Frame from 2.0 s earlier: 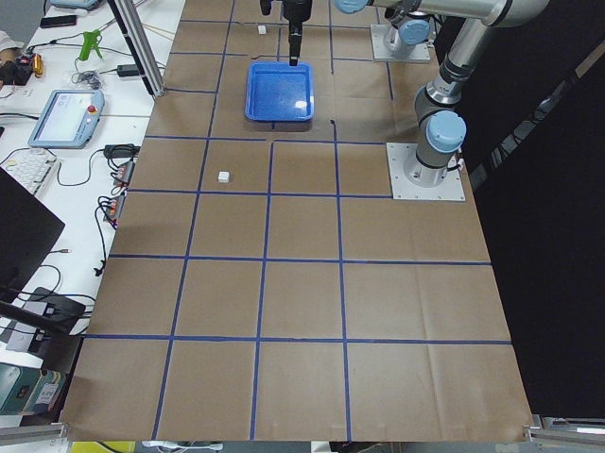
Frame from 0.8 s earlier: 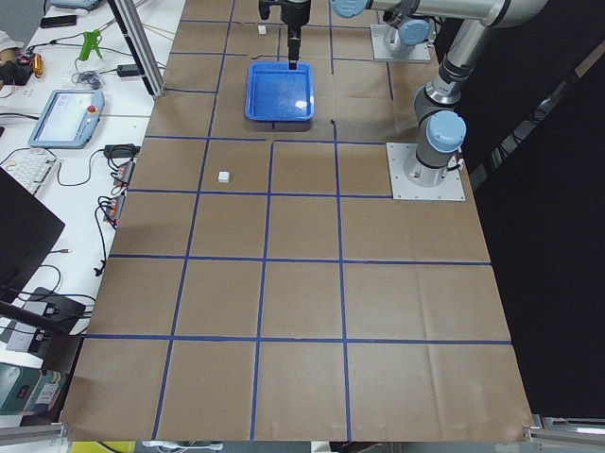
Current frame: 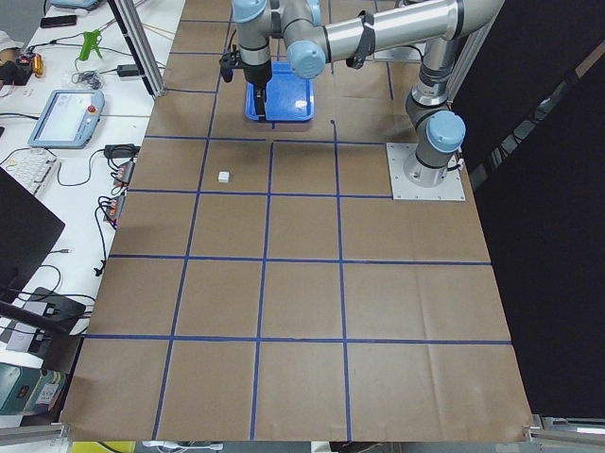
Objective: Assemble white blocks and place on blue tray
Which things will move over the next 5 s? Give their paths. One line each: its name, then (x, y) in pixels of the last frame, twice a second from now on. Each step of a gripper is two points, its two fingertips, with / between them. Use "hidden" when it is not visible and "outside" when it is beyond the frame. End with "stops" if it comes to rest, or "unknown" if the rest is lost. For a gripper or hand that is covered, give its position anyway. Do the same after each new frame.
small white block: (224, 176) (224, 176) (224, 176) (224, 176) (224, 177) (225, 177) (236, 146) (246, 115) (260, 101) (276, 95) (287, 92)
small white block: hidden hidden hidden (262, 29) (262, 29) (262, 29) (262, 29) (262, 29) (260, 26) (257, 22) (258, 17)
robot's left gripper: (263, 120)/(264, 100) (236, 158)/(241, 137) (224, 183)/(229, 163) (221, 188)/(226, 168) (220, 186)/(224, 169) (223, 183)/(225, 175) (225, 164)/(228, 157) (239, 119)/(246, 115) (262, 92)/(270, 90) (278, 94)/(286, 93) (285, 93)/(293, 92)
robot's right gripper: outside outside outside outside (273, 16)/(255, 17) (271, 28)/(253, 29) (271, 29)/(253, 30) (268, 30)/(256, 31) (265, 30)/(258, 31) (262, 27)/(255, 27) (263, 18)/(256, 18)

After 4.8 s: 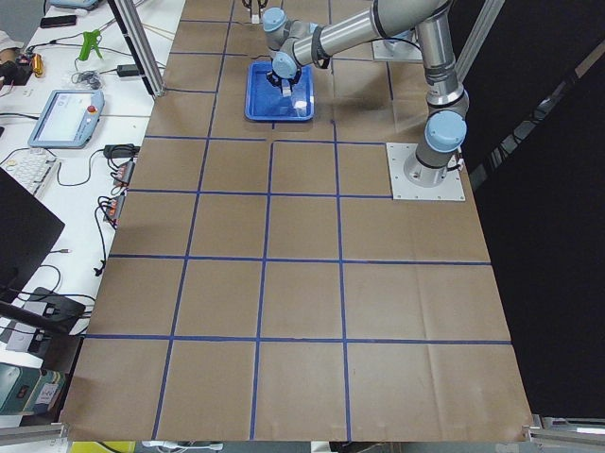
small white block: (255, 19) (264, 15) (273, 10) hidden hidden hidden (273, 61) (276, 68) (279, 78) (282, 85) (285, 86)
robot's left gripper: (283, 93)/(291, 92) (285, 94)/(293, 93) (284, 95)/(293, 94) (276, 90)/(297, 88) (276, 77)/(299, 73) (286, 63)/(310, 55) (293, 64)/(314, 50) (295, 62)/(308, 45) (297, 64)/(301, 45) stops
robot's right gripper: (261, 21)/(254, 20) (269, 15)/(262, 14) (280, 13)/(272, 12) (287, 17)/(279, 17) (286, 23)/(278, 22) (283, 33)/(275, 32) (280, 53)/(272, 53) (280, 76)/(272, 75) (285, 83)/(277, 82) (289, 86)/(281, 86) (292, 88)/(284, 87)

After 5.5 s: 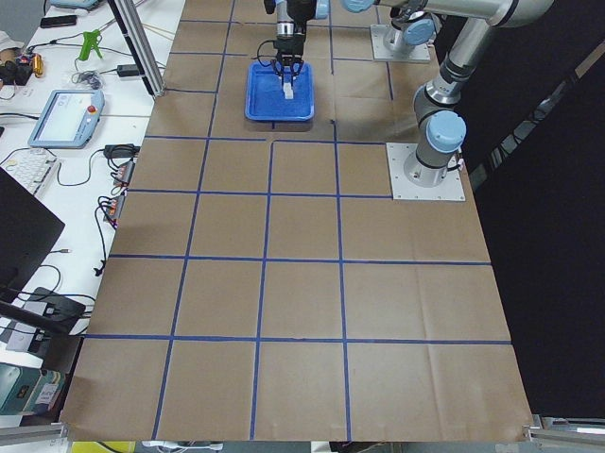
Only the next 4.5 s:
robot's right gripper: (292, 87)/(285, 87) (293, 87)/(285, 87) (293, 88)/(285, 88) (295, 87)/(284, 87) (295, 87)/(284, 87) (297, 82)/(278, 80) (297, 69)/(278, 66) (295, 48)/(281, 42) (290, 24)/(283, 14) outside

